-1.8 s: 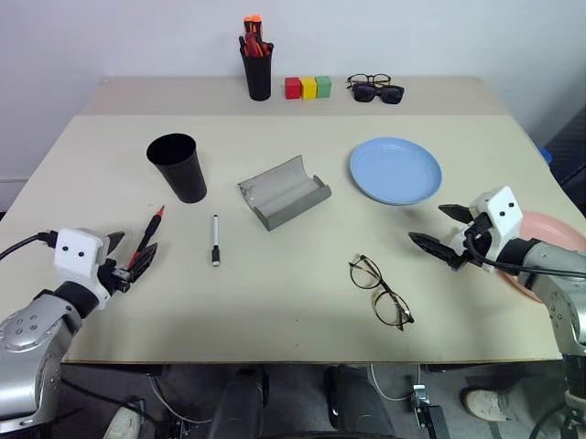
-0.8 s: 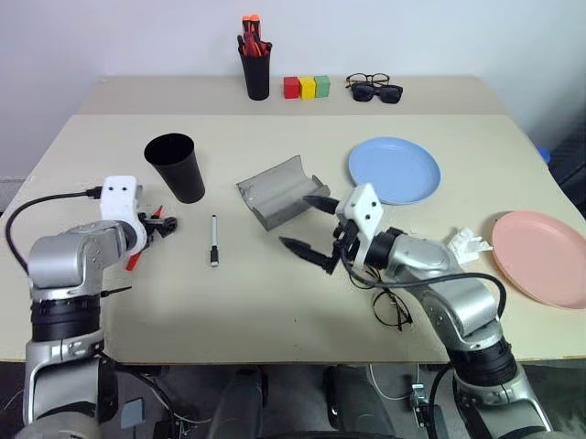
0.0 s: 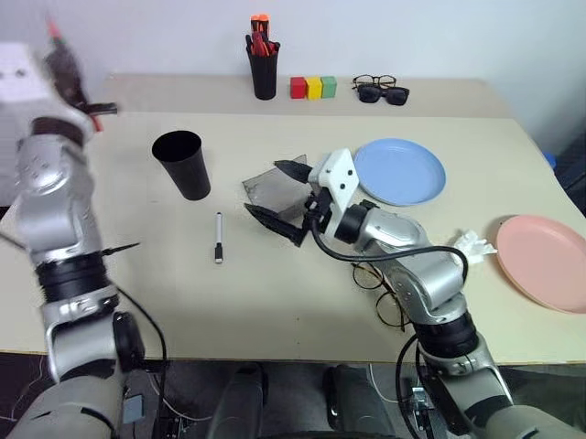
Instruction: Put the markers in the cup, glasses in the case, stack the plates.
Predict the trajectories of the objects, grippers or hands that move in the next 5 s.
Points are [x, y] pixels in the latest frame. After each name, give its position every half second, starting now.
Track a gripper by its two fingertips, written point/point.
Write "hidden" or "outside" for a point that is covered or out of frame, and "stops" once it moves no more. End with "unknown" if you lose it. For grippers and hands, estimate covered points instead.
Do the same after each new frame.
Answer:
red and black pen: [74, 75] [159, 114] [173, 161] [176, 161] [179, 162] [188, 160] [185, 159] [180, 158] stops
white marker with black cap: [219, 238] [208, 241] [205, 242] [204, 237] [211, 192] [160, 121] hidden hidden [179, 173] stops
grey glasses case: [287, 192] [277, 192] [273, 192] [275, 192] [279, 192] [284, 191] [283, 191] [280, 192] [283, 193] [301, 211] [298, 218]
round tortoiseshell glasses: [384, 293] [375, 289] [372, 288] [373, 289] [376, 289] [381, 291] [380, 291] [376, 289] [375, 289] [375, 284] [378, 272]
blue plate: [399, 171] [386, 168] [383, 167] [385, 168] [389, 169] [395, 170] [394, 169] [389, 168] stops
crumpled white tissue: [472, 247] [460, 241] [456, 239] [459, 240] [462, 241] [469, 245] [466, 244] hidden hidden hidden hidden
left gripper: [57, 49]/[65, 47] [152, 92]/[158, 91] [141, 96]/[180, 104] [173, 169]/[196, 173] [206, 190]/[216, 191] [156, 114]/[163, 113] [140, 112]/[164, 111] [245, 169]/[268, 187] [279, 202]/[291, 213] [283, 227]/[291, 234] [268, 219]/[277, 230]
right gripper: [273, 163]/[244, 204] [268, 165]/[238, 206] [297, 177]/[274, 219] [298, 181]/[275, 223] [298, 184]/[276, 226] [265, 174]/[243, 219] [260, 174]/[237, 219] [331, 172]/[305, 209] [365, 178]/[336, 212] [385, 200]/[359, 229] [385, 219]/[367, 238]

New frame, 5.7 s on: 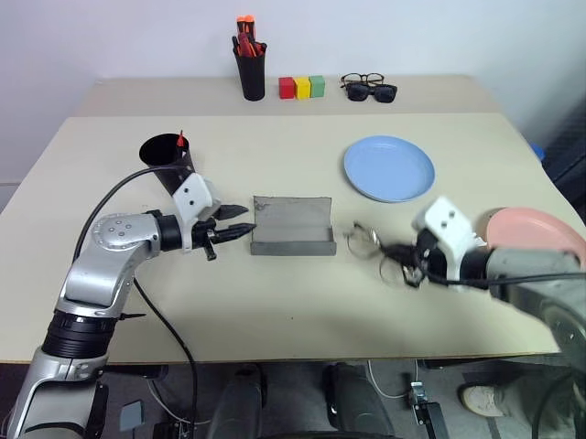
grey glasses case: [293, 227] [297, 227] [299, 227] [289, 229] [289, 240] [288, 252] [297, 252] stops
round tortoiseshell glasses: [381, 255] [299, 215] [298, 236] [290, 236] hidden hidden hidden hidden hidden hidden hidden
blue plate: [389, 168] [396, 170] [397, 171] [385, 167] [385, 167] [385, 167] [450, 156] [544, 243] [552, 255] stops
crumpled white tissue: [462, 241] hidden hidden hidden hidden hidden [468, 247] [465, 244] [468, 250] [467, 254] hidden
left gripper: [248, 209]/[256, 225] [215, 227]/[227, 241] [231, 187]/[234, 189] [282, 190]/[286, 193] [283, 208]/[286, 211] [286, 226]/[288, 230] [314, 217]/[317, 220] [334, 218]/[337, 221] [317, 219]/[320, 222] [314, 218]/[317, 221] [298, 211]/[300, 214]
right gripper: [385, 246]/[379, 250] [304, 209]/[300, 212] [300, 197]/[290, 230] [344, 198]/[330, 232] [364, 196]/[353, 218] [381, 186]/[375, 194] [432, 187]/[428, 195] [513, 245]/[506, 256] [477, 237]/[447, 256] [483, 246]/[473, 254] [540, 236]/[531, 243]

